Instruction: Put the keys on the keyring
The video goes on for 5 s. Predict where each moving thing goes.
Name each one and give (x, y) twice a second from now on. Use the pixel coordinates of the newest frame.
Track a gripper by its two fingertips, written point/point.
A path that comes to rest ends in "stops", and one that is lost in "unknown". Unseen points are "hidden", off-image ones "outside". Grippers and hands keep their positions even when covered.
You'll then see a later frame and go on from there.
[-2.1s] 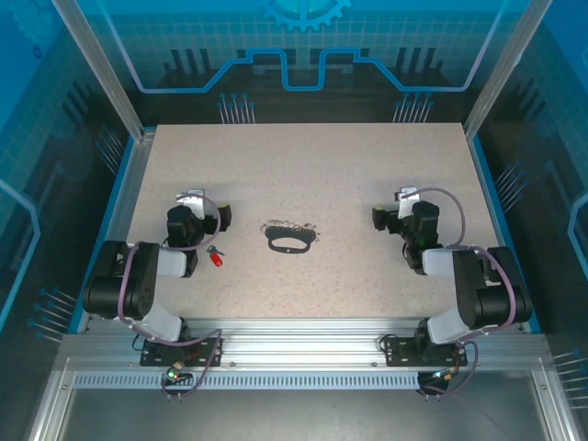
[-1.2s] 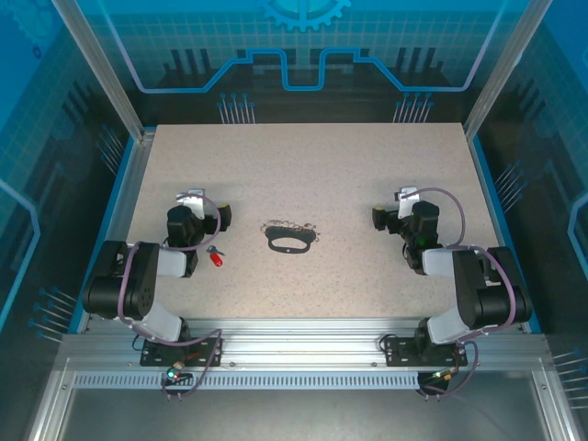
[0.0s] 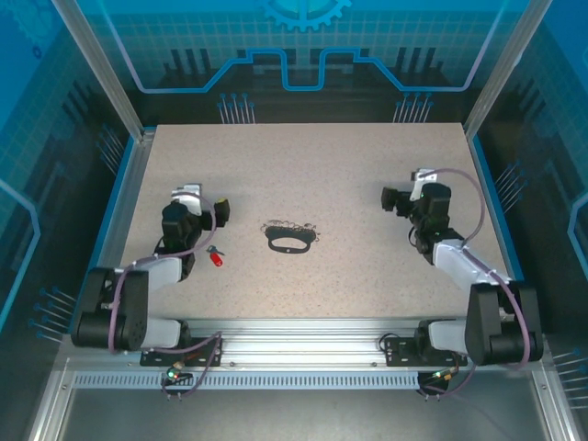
robot's left gripper: (191, 199)/(222, 199) (191, 179)/(223, 173) (222, 212)/(252, 204) (228, 213)/(257, 203) (228, 217)/(258, 207) (228, 220)/(257, 209) (228, 222)/(257, 212) (228, 222)/(257, 212) (228, 222)/(257, 212) (228, 222)/(257, 211) (234, 222)/(261, 211)
robot's right gripper: (390, 189)/(422, 191) (375, 186)/(399, 190) (325, 231)/(339, 227) (310, 242)/(319, 238) (311, 243)/(318, 239) (312, 245)/(319, 241) (311, 241)/(318, 237) (312, 243)/(319, 239) (315, 240)/(317, 239) (317, 233)/(317, 233) (314, 225)/(314, 225)

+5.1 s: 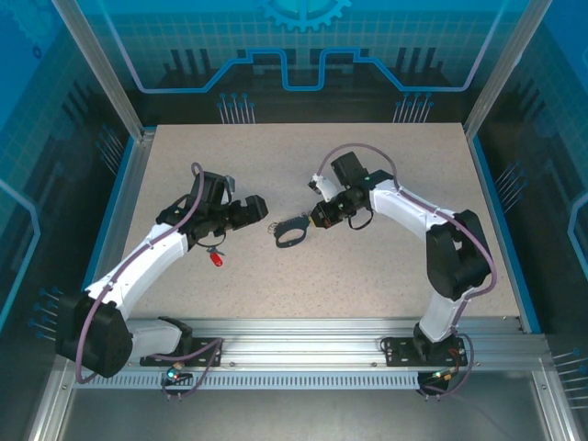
metal key holder with rings: (290, 230) (303, 208) (292, 186) (293, 184) (292, 183) (300, 183) (303, 178) (315, 163) stops
robot's left gripper: (235, 221)/(263, 210) (258, 181)/(276, 173) (282, 155)/(290, 151) (293, 151)/(298, 149) (300, 155)/(305, 152) (302, 154)/(304, 154) (305, 152)/(305, 152) (303, 136)/(303, 136) (308, 126)/(308, 126) stops
robot's right gripper: (313, 222)/(313, 222) (309, 191)/(309, 191) (307, 170)/(307, 170) (305, 163)/(305, 163) (303, 161)/(303, 161) (304, 161)/(304, 161) (309, 155)/(311, 155) (332, 134)/(336, 135) (319, 132)/(321, 131) (320, 130)/(323, 129) (334, 123)/(335, 121)

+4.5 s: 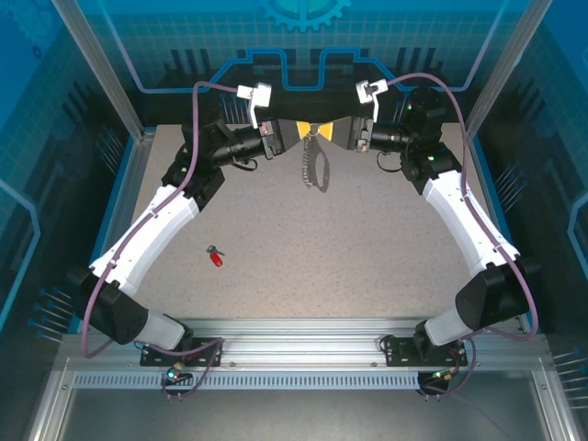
metal key holder with rings: (315, 162) (318, 161) (315, 161) (315, 160) (319, 161) (320, 151) (320, 138) (314, 132) (304, 133) stops
robot's left gripper: (309, 127)/(309, 127) (310, 129)/(311, 129) (312, 130)/(313, 130) (312, 129)/(313, 129) (312, 129)/(312, 129) (291, 117)/(307, 121) (290, 108)/(299, 109) (302, 105)/(305, 104) stops
robot's right gripper: (320, 130)/(323, 129) (333, 123)/(335, 121) (321, 127)/(322, 125) (321, 131)/(321, 129) (320, 130)/(320, 130) (320, 127)/(320, 127) (325, 102)/(325, 102) (321, 97)/(321, 97) (312, 100)/(312, 100) stops

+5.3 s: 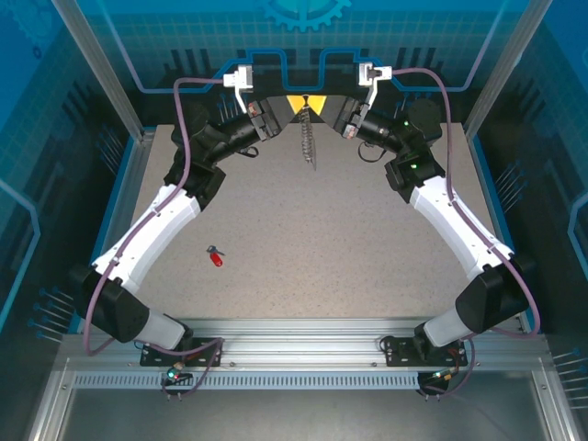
metal key holder with rings: (308, 135) (306, 134) (305, 135) (303, 136) (289, 140) (275, 143) (257, 128) (250, 120) (249, 119) (250, 126) (251, 135)
key with red tag: (215, 255) (215, 255) (215, 255) (215, 255) (215, 255) (215, 255) hidden hidden hidden hidden (318, 256)
robot's left gripper: (303, 101)/(303, 100) (303, 104)/(304, 103) (304, 102)/(304, 101) (304, 102)/(304, 102) (291, 114)/(291, 113) (267, 114)/(267, 114) (239, 89)/(239, 89) (237, 88)/(237, 88) (236, 87)/(236, 87) (239, 100)/(239, 99) (237, 108)/(237, 108)
robot's right gripper: (310, 100)/(310, 100) (310, 100)/(310, 100) (310, 100)/(310, 100) (311, 100)/(311, 100) (336, 144)/(343, 147) (279, 240)/(294, 240) (232, 265)/(246, 258) (212, 266)/(225, 257) (217, 257)/(223, 252) (270, 254)/(270, 254) (337, 254)/(342, 252)

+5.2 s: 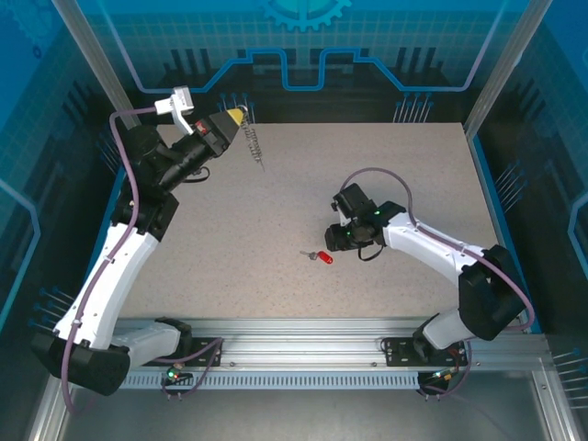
metal key holder with rings: (252, 139) (257, 147) (261, 155) (260, 157) (263, 155) stops
key with red tag: (318, 256) (318, 256) hidden (316, 255) (314, 255) (314, 255) (314, 255) (316, 254) (322, 251) stops
robot's left gripper: (239, 112)/(239, 112) (248, 127)/(248, 127) (252, 126)/(252, 126) stops
robot's right gripper: (331, 243)/(344, 241) (312, 247)/(325, 247) (309, 260)/(321, 262) (310, 252)/(321, 254) (312, 252)/(314, 253) (314, 242)/(319, 243) (312, 255)/(329, 248) (308, 259)/(321, 250) (310, 253)/(314, 251) (327, 247)/(327, 247) (324, 244)/(324, 244)

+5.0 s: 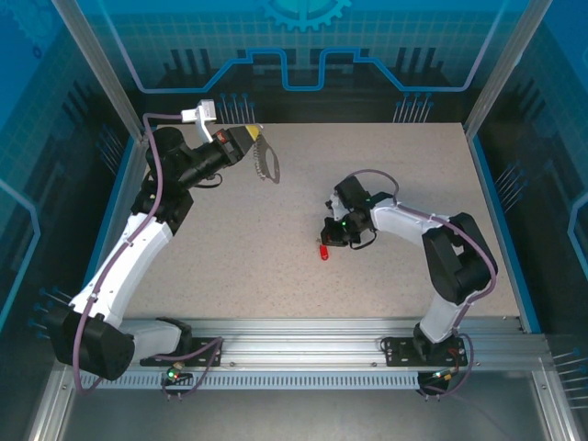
key with red tag: (323, 248) (321, 231) (328, 232) (335, 250) (337, 257) (336, 256) (336, 255) (336, 255) (336, 253) (337, 238) (338, 227)
robot's right gripper: (324, 244)/(324, 244) (321, 221)/(321, 221) (328, 227)/(328, 227) (337, 249)/(337, 249) (338, 247)/(346, 249) (341, 249)/(350, 252) (335, 250)/(344, 250) (333, 252)/(341, 251) (332, 252)/(337, 251) (337, 252)/(337, 252) (341, 217)/(341, 217)

